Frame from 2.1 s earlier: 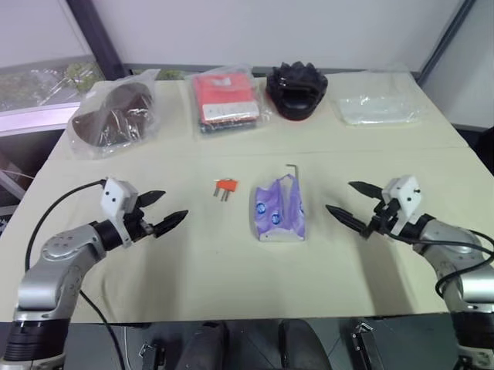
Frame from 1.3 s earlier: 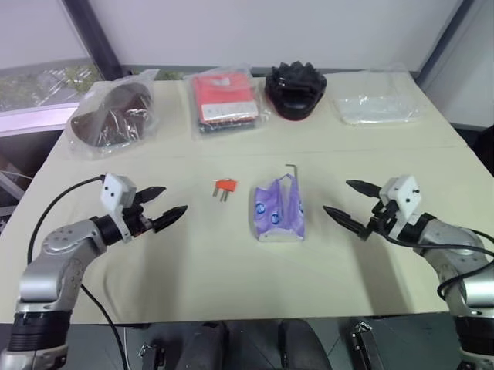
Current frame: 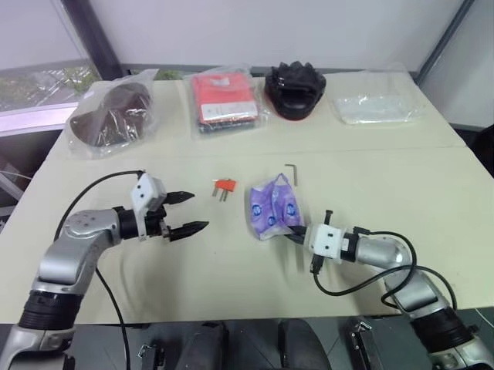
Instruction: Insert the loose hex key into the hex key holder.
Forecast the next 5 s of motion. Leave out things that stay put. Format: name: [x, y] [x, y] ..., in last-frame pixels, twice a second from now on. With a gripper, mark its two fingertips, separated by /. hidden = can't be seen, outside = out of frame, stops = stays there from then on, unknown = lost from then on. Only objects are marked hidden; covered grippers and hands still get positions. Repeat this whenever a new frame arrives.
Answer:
purple tissue pack: [275, 208] [311, 159] [379, 157] [377, 163] [375, 162] [370, 161] [370, 160] [370, 160] [369, 159] [365, 155] [365, 156]
orange hex key holder with keys: [225, 187] [225, 187] [221, 187] [219, 188] [217, 188] [213, 188] [211, 182] [210, 172] [215, 158] stops
L-shaped metal hex key: [294, 173] hidden [290, 172] [288, 171] hidden [281, 171] [281, 171] [282, 171] hidden hidden hidden
left gripper: [195, 195]/[209, 223] [199, 181]/[215, 207] [219, 177]/[232, 204] [196, 178]/[210, 203] [172, 182]/[188, 205] [163, 186]/[184, 208] [162, 181]/[184, 201] [162, 172]/[185, 190] [195, 152]/[209, 171] [216, 148]/[227, 164] [225, 151]/[232, 161]
right gripper: [287, 226]/[283, 234] [320, 181]/[315, 186] [380, 165]/[369, 175] [360, 147]/[331, 174] [266, 159]/[250, 187] [230, 174]/[221, 201] [221, 170]/[214, 193] [217, 163]/[214, 179] [220, 149]/[224, 163] [223, 151]/[228, 165] [226, 151]/[228, 168]

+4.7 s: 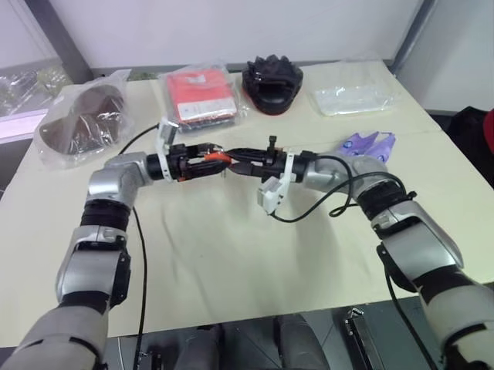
orange hex key holder with keys: [218, 159] [220, 156] [220, 164] [219, 175] [219, 185] [218, 184] [234, 167] [245, 158] [249, 156] stops
L-shaped metal hex key: hidden hidden hidden hidden [281, 170] [280, 152] [265, 126] [258, 123] stops
left gripper: [222, 147]/[231, 163] [228, 154]/[232, 159] [229, 164]/[232, 167] [228, 174]/[231, 178] [228, 183]/[230, 188] [226, 182]/[229, 187] [242, 166]/[245, 170] [253, 158]/[255, 161] [257, 156]/[259, 159] stops
right gripper: [224, 152]/[228, 166] [227, 151]/[228, 169] [241, 152]/[242, 170] [258, 155]/[260, 170] [276, 157]/[277, 170] [276, 148]/[280, 154] [264, 117]/[264, 122] [258, 111]/[258, 116] [257, 113]/[257, 118] stops

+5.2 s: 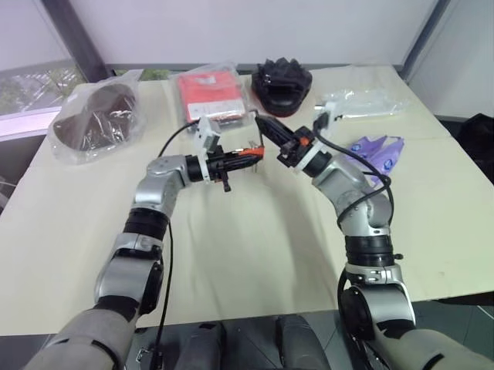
L-shaped metal hex key: [257, 126] [258, 127] [259, 129] [259, 130] [260, 131] [260, 133] [260, 133] [259, 133] [260, 132] [261, 129] [263, 136]
left gripper: [260, 154]/[262, 157] [262, 154]/[264, 157] [260, 157]/[263, 161] [261, 160]/[263, 164] [261, 161]/[264, 165] [263, 159]/[265, 163] [265, 159]/[268, 163] [268, 159]/[270, 163] [268, 158]/[271, 162] [267, 157]/[269, 160] [262, 157]/[264, 161]
right gripper: [255, 116]/[256, 120] [255, 117]/[256, 121] [257, 120]/[257, 124] [257, 120]/[258, 124] [257, 121]/[258, 125] [257, 124]/[258, 128] [257, 124]/[257, 128] [255, 124]/[256, 128] [256, 122]/[256, 126] [257, 120]/[258, 124] [260, 127]/[261, 130]

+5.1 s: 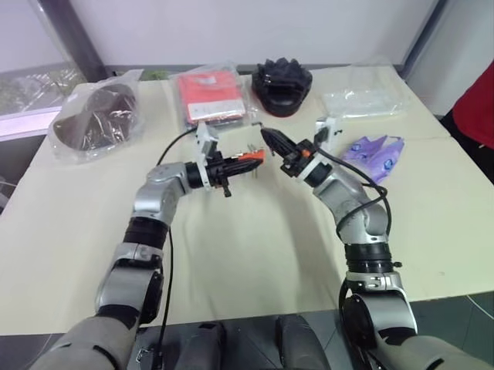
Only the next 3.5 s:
left gripper: [261, 157]/[263, 161] [269, 160]/[271, 164] [269, 162]/[272, 166] [271, 160]/[273, 164] [269, 160]/[271, 164] [266, 158]/[269, 162] [264, 155]/[266, 158] [261, 152]/[264, 155]
right gripper: [261, 128]/[262, 132] [259, 124]/[260, 128] [257, 123]/[258, 127] [255, 123]/[256, 126] [256, 124]/[257, 127] [258, 128]/[258, 131] [260, 133]/[260, 137] [262, 138]/[261, 142]

